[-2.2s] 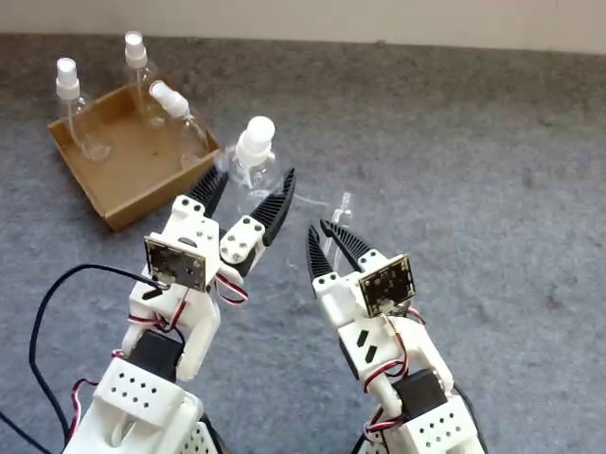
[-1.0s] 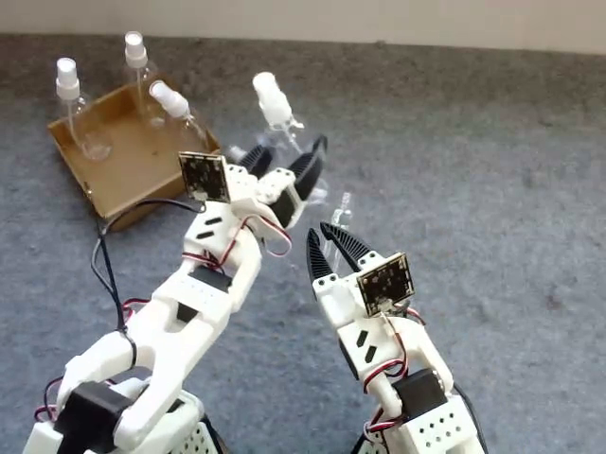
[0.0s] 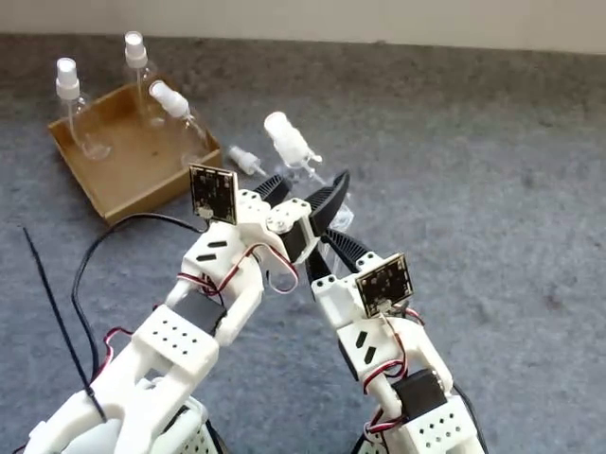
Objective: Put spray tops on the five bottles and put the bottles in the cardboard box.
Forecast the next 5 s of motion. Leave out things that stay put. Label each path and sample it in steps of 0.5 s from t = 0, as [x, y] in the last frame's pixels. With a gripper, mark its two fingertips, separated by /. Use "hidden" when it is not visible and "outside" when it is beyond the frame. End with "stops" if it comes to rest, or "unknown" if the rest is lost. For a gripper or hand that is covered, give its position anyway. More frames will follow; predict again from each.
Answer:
clear bottle with white spray top: [309, 172] [305, 176] [260, 159] [187, 130] [143, 113] [138, 113] [134, 113] [126, 116] [118, 119] stops
left gripper: [286, 176]/[347, 171] [283, 179]/[344, 173] [239, 164]/[298, 154] [164, 132]/[226, 120] [117, 112]/[181, 101] [116, 114]/[173, 104] [116, 117]/[166, 107] [109, 121]/[156, 111] [101, 123]/[146, 114] [102, 120]/[147, 112] [105, 131]/[166, 132]

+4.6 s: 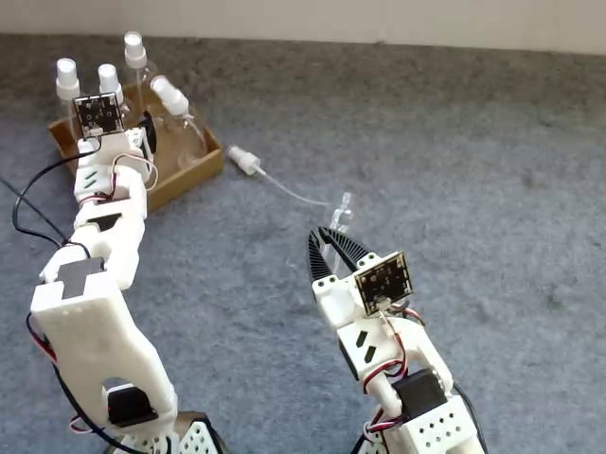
clear bottle with white spray top: [118, 117] [120, 121] [131, 123] stops
left gripper: [102, 120]/[147, 112] [106, 134]/[170, 137] [102, 141]/[169, 143] [97, 152]/[167, 155] [89, 163]/[168, 168] [121, 194]/[214, 207] [204, 205]/[292, 226] [254, 199]/[325, 224] [276, 193]/[339, 220] [283, 190]/[342, 215] [294, 201]/[349, 225]
right gripper: [312, 230]/[319, 226] [312, 230]/[319, 226] [312, 230]/[319, 226] [312, 230]/[319, 226] [312, 230]/[319, 226] [345, 220]/[355, 217] [367, 215]/[376, 213] [367, 215]/[376, 213] [376, 214]/[385, 212] [389, 212]/[398, 211] [394, 212]/[402, 211]

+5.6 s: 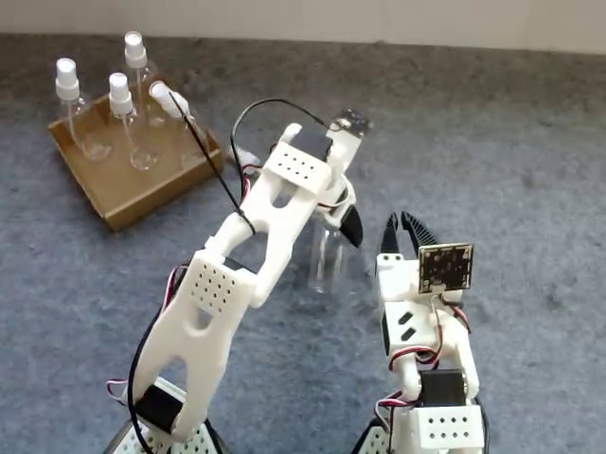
clear bottle without top: [328, 248] [321, 231] [315, 215] [294, 219] [262, 251] [250, 271] [242, 288] [231, 271] [248, 277] [248, 277] [240, 275]
left gripper: [306, 224]/[359, 248] [308, 207]/[354, 227] [311, 191]/[349, 207] [291, 194]/[330, 210] [259, 225]/[296, 242] [248, 245]/[285, 263] [242, 263]/[280, 282] [230, 249]/[263, 267] [227, 243]/[289, 270] [227, 253]/[286, 283] [231, 260]/[273, 282]

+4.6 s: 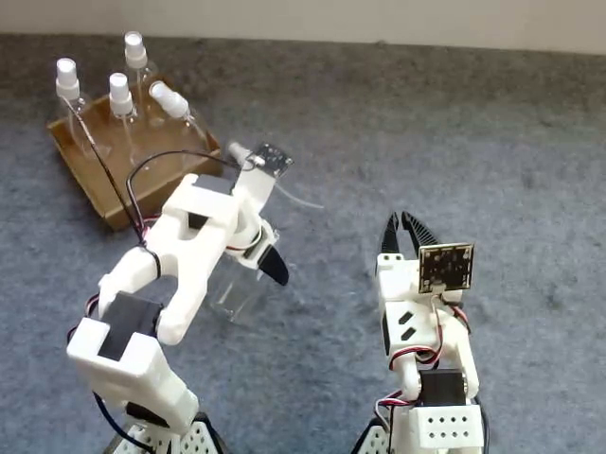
clear bottle without top: [248, 277] [238, 272] [231, 253] [208, 229] [166, 256] [154, 262] [137, 261] stops
left gripper: [227, 255]/[285, 286] [230, 257]/[271, 278] [225, 237]/[264, 255] [200, 217]/[250, 233] [150, 246]/[209, 253] [131, 249]/[196, 249] [109, 251]/[173, 242] stops
right gripper: [394, 212]/[402, 211] [394, 212]/[402, 211] [394, 212]/[402, 211] [392, 212]/[400, 211] [380, 216]/[389, 215] [370, 234]/[380, 231] [306, 208]/[317, 203] [268, 180]/[281, 174] [246, 171]/[265, 161] [239, 171]/[260, 158] [251, 171]/[271, 159]

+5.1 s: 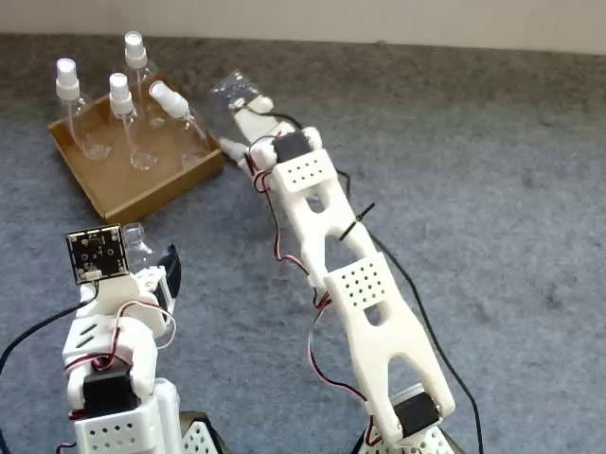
white spray top with tube: [259, 170] [259, 170] hidden hidden hidden hidden hidden hidden [248, 184] stops
right gripper: [254, 171]/[274, 159] [253, 172]/[273, 160] [244, 173]/[264, 156] [243, 177]/[262, 160] [243, 182]/[259, 165] [248, 189]/[259, 177] [262, 192]/[271, 184] [278, 159]/[287, 151] [284, 134]/[294, 125] [271, 148]/[284, 134] [256, 184]/[267, 162]

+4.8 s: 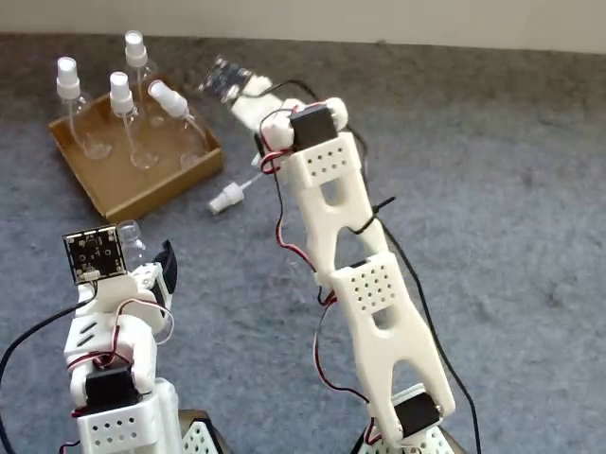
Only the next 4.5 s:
white spray top with tube: [248, 184] [248, 184] [249, 184] [250, 184] [251, 186] [252, 195] [256, 215] hidden hidden hidden
right gripper: [260, 167]/[276, 149] [249, 208]/[254, 182] [244, 208]/[248, 182] [240, 208]/[243, 183] [240, 205]/[242, 188] [242, 208]/[243, 198] [244, 223]/[245, 214] [242, 150]/[246, 141] [294, 97]/[302, 88] [324, 86]/[333, 77]

